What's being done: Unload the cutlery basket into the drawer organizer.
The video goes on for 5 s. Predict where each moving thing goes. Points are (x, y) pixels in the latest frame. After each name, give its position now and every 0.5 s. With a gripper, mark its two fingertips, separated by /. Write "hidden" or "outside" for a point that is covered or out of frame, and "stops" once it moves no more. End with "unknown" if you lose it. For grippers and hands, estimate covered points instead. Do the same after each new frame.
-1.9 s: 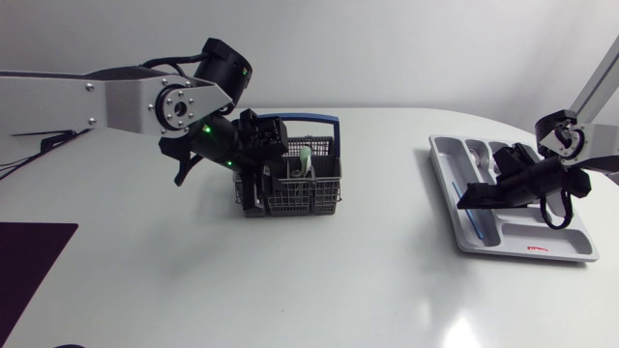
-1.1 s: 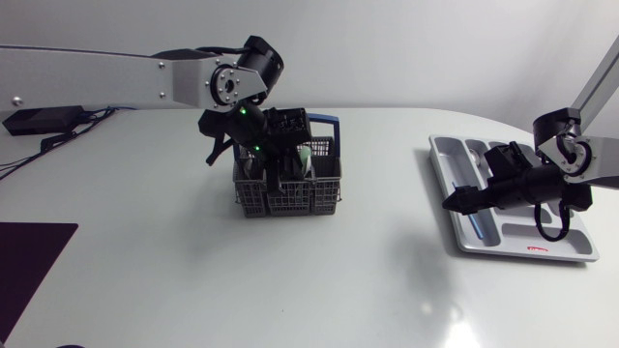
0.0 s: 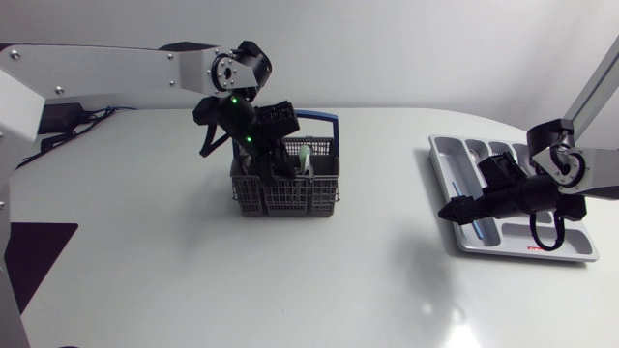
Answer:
robot's left gripper: (295, 173)/(295, 176) (295, 182)/(296, 187) (296, 182)/(299, 188) (296, 180)/(301, 184) (296, 173)/(302, 176) (299, 174)/(306, 177) (298, 172)/(304, 175) (297, 171)/(299, 172) (290, 169)/(293, 175) (303, 160)/(309, 166) (302, 159)/(309, 164)
robot's right gripper: (437, 217)/(464, 212) (436, 221)/(463, 216) (436, 223)/(463, 218) (435, 226)/(462, 220) stops

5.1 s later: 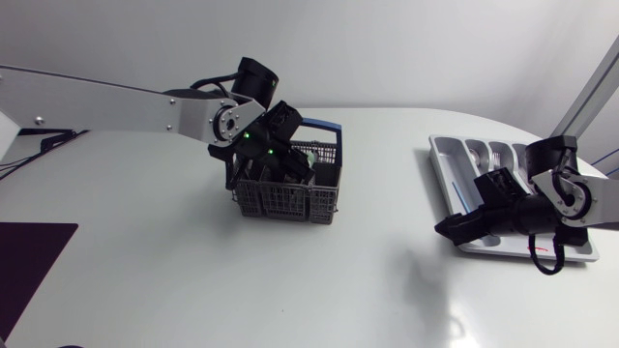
white plastic spoon: (306, 183) hidden hidden hidden hidden (302, 135) (324, 157) (340, 174) (337, 178) (347, 196) (452, 206)
robot's left gripper: (304, 162)/(310, 166) (309, 165)/(316, 169) (308, 167)/(315, 171) (303, 165)/(310, 170) (299, 135)/(305, 137) (302, 107)/(309, 108) (341, 144)/(347, 147) (347, 146)/(353, 149) (348, 148)/(353, 150) (334, 109)/(340, 110) (271, 97)/(287, 105)
robot's right gripper: (433, 231)/(462, 222) (434, 231)/(463, 223) (434, 233)/(463, 224) (434, 235)/(463, 226) (436, 232)/(466, 223) (424, 213)/(455, 197) (357, 182)/(383, 159) (331, 186)/(346, 171) (329, 182)/(330, 181) (339, 201)/(340, 200) (445, 211)/(445, 211)

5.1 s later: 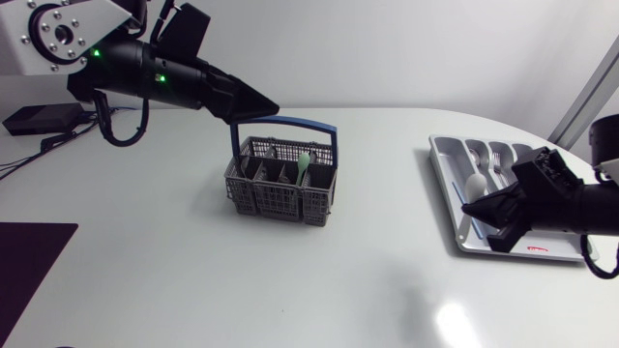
white plastic spoon: (469, 208) (552, 217) (555, 230) (530, 244) stops
robot's left gripper: (263, 99)/(280, 109) (240, 128)/(257, 146) (228, 149)/(245, 168) (214, 163)/(229, 183) (211, 184)/(224, 207) (222, 196)/(231, 222) (233, 193)/(240, 222) (238, 198)/(244, 226) (240, 201)/(246, 230) (240, 208)/(246, 237) (245, 216)/(250, 246)
robot's right gripper: (459, 211)/(459, 211) (543, 219)/(543, 219) (554, 233)/(556, 231) (529, 234)/(560, 205) (408, 186)/(440, 157) (313, 178)/(341, 157) (286, 174)/(311, 160) (276, 179)/(294, 169) (279, 182)/(290, 177) (280, 181)/(286, 179) (280, 182)/(281, 181)

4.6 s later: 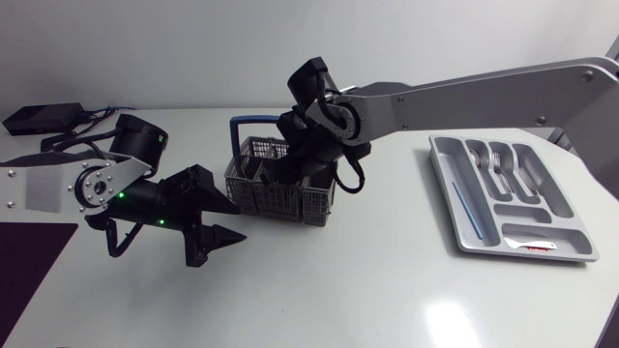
small metal spoon: hidden hidden hidden (289, 183) (300, 164) (368, 171) (475, 195) (555, 220) (536, 242) (539, 247) (539, 247)
robot's left gripper: (241, 211)/(247, 240) (245, 216)/(250, 246) (250, 220)/(254, 250) (252, 220)/(255, 251) (255, 221)/(259, 252) (261, 223)/(264, 255) (264, 224)/(268, 257) (263, 220)/(267, 253) (260, 219)/(264, 253) (260, 217)/(264, 252) (260, 198)/(268, 230)
robot's right gripper: (280, 181)/(284, 179) (281, 181)/(281, 181) (283, 177)/(283, 177) (286, 167)/(287, 167) (302, 143)/(302, 143) (343, 153)/(343, 153) (475, 199)/(475, 199) (562, 221)/(562, 221) (551, 232)/(551, 232) (512, 223)/(539, 234) (492, 187)/(527, 195)

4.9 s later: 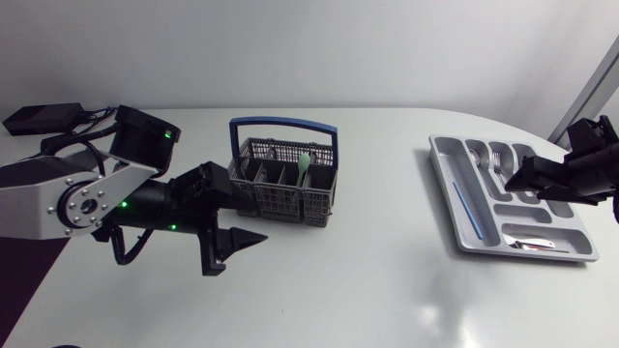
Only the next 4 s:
light green plastic spoon: (301, 175) (301, 175) (301, 175) (302, 175) (303, 176) hidden hidden hidden (282, 153)
robot's left gripper: (261, 208)/(267, 241) (275, 164)/(289, 188) (300, 160)/(315, 180) (305, 155)/(321, 173) (309, 155)/(325, 173) (305, 156)/(320, 174) (296, 151)/(311, 169) (287, 121)/(304, 137) (292, 108)/(304, 114)
robot's right gripper: (501, 190)/(536, 200) (458, 194)/(492, 199) (446, 192)/(480, 196) (443, 192)/(475, 196) (442, 195)/(474, 199) (439, 199)/(471, 202) (434, 203)/(466, 206) (420, 197)/(453, 193) (368, 194)/(400, 177)

